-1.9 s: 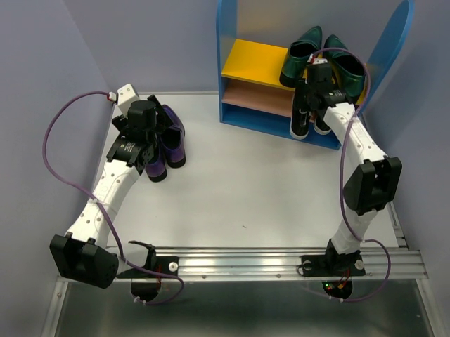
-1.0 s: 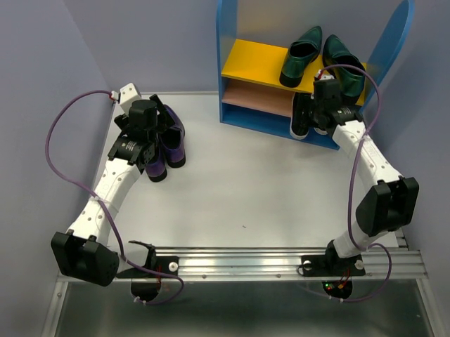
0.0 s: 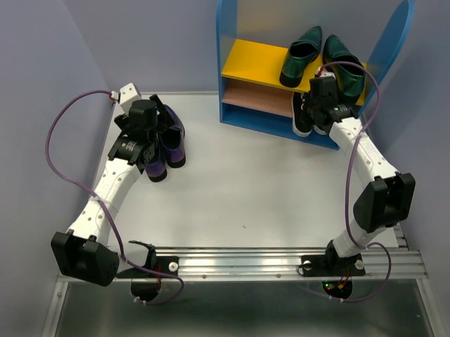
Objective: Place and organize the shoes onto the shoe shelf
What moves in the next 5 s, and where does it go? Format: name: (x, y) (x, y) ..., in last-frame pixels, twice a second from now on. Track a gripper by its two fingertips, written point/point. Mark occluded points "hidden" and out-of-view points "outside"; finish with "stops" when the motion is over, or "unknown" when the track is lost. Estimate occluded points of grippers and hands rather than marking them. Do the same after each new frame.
purple loafer: (172, 136) (172, 136) (172, 136) (172, 136) (172, 136) (172, 136) (174, 138) (183, 148) (206, 155) (231, 154) (250, 142)
robot's left gripper: (142, 128)/(165, 115) (142, 128)/(165, 115) (142, 128)/(165, 115) (142, 128)/(165, 116) (157, 136)/(177, 127) (172, 137)/(188, 132) (178, 145)/(186, 143) (190, 150)/(190, 150) (218, 163)/(218, 163) (240, 165)/(240, 165) (260, 150)/(260, 150)
robot's right gripper: (307, 116)/(308, 117) (306, 112)/(308, 112) (304, 109)/(312, 110) (302, 108)/(314, 110) (294, 106)/(313, 108) (292, 115)/(311, 117) (293, 116)/(313, 118) (296, 115)/(315, 117) (299, 115)/(319, 118) (304, 113)/(324, 116) (307, 113)/(328, 117)

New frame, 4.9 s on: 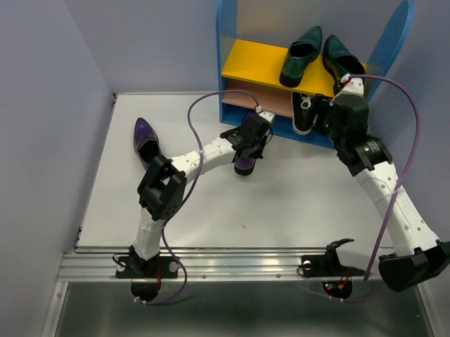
purple loafer: (248, 143) (258, 137) (259, 131) (262, 127) (264, 128) (264, 128) (264, 128) (264, 128) (266, 128) (268, 127) (271, 127)
robot's left gripper: (258, 152)/(258, 152) (267, 144)/(267, 144) (266, 138)/(266, 138) (270, 132)/(271, 132) (266, 125)/(279, 131) (263, 119)/(276, 125) (254, 133)/(266, 137) (252, 136)/(264, 140) (251, 132)/(263, 133) (253, 132)/(253, 132) (256, 126)/(256, 126)

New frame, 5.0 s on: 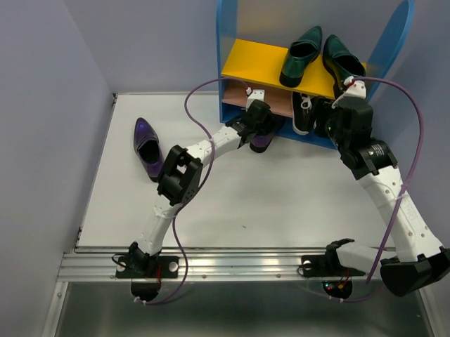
purple loafer: (271, 127) (274, 125) (276, 124) (275, 122) (277, 122) (278, 122) (277, 120) stops
robot's left gripper: (256, 126)/(256, 126) (262, 121)/(262, 121) (258, 118)/(258, 118) (259, 116)/(259, 116) (261, 114)/(261, 114) (255, 124)/(269, 115) (261, 125)/(277, 119) (263, 128)/(280, 124) (254, 131)/(275, 131) (257, 142)/(274, 146) (270, 136)/(286, 141)
robot's right gripper: (305, 116)/(325, 120) (305, 118)/(325, 122) (304, 120)/(324, 124) (303, 121)/(323, 125) (303, 122)/(322, 125) (303, 122)/(323, 126) (303, 122)/(323, 126) (302, 124)/(322, 128) stops

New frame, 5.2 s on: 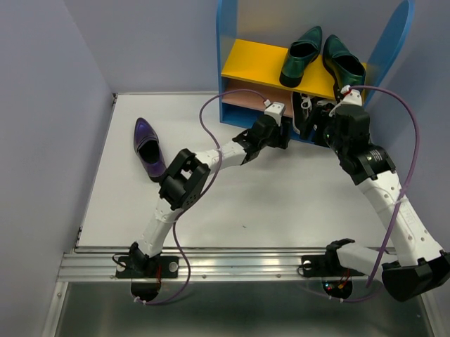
purple loafer: (149, 150) (149, 150) (149, 150) (149, 150) (149, 150) (148, 151) (157, 155) (195, 157) (228, 161) (237, 150) (242, 141)
robot's left gripper: (273, 133)/(289, 138) (271, 135)/(286, 140) (244, 139)/(262, 144) (165, 136)/(183, 131) (151, 152)/(164, 146) (157, 157)/(162, 155) (167, 154)/(167, 154) (212, 169)/(212, 169) (237, 173)/(237, 173) (247, 160)/(248, 160) (247, 155)/(247, 155)
robot's right gripper: (301, 125)/(321, 129) (301, 125)/(321, 129) (298, 126)/(320, 130) (295, 122)/(317, 126) (292, 122)/(314, 126) (292, 122)/(314, 126) (292, 122)/(314, 126) (294, 121)/(316, 125) (296, 120)/(319, 124) stops

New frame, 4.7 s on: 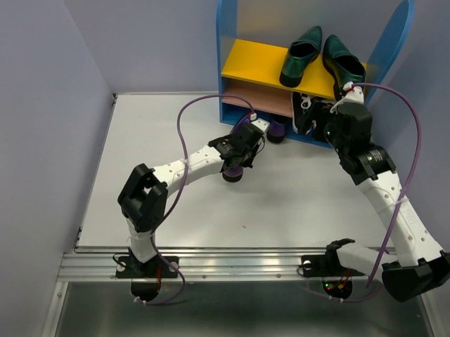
purple loafer: (238, 147) (243, 138) (248, 130) (251, 125) (253, 120) stops
robot's left gripper: (247, 158)/(247, 158) (250, 151)/(250, 151) (256, 136)/(256, 136) (258, 133)/(259, 133) (259, 128)/(259, 128) (260, 127)/(260, 127) (252, 119)/(268, 129) (256, 112)/(274, 124) (240, 134)/(258, 143) (238, 139)/(251, 144) (243, 140)/(253, 144)

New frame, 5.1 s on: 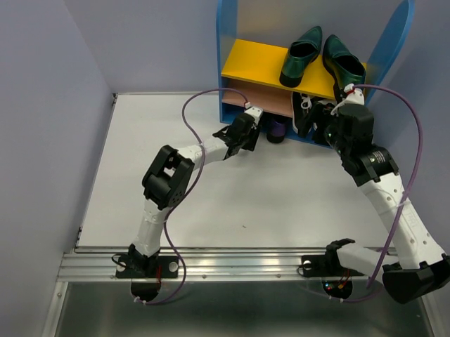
robot's left gripper: (244, 138)/(254, 142) (244, 136)/(254, 140) (244, 136)/(254, 140) (242, 131)/(256, 137) (241, 124)/(258, 129) (243, 125)/(259, 129) (246, 126)/(258, 130) (249, 126)/(255, 128) (251, 125)/(257, 126) (253, 123)/(258, 124) (251, 115)/(255, 115)

